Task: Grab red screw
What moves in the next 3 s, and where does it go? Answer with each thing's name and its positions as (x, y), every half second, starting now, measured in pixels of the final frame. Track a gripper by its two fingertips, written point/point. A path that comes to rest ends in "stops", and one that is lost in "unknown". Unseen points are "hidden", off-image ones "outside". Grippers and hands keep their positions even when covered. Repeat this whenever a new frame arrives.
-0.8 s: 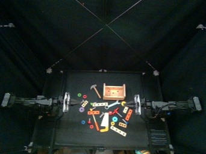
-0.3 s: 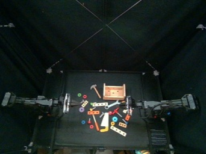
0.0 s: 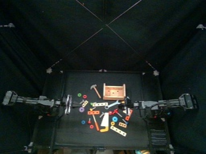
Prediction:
right gripper: (118, 108)/(118, 106) (116, 110)/(116, 108) (113, 112)/(112, 108) (110, 113)/(109, 108) (108, 113)/(107, 109) stops

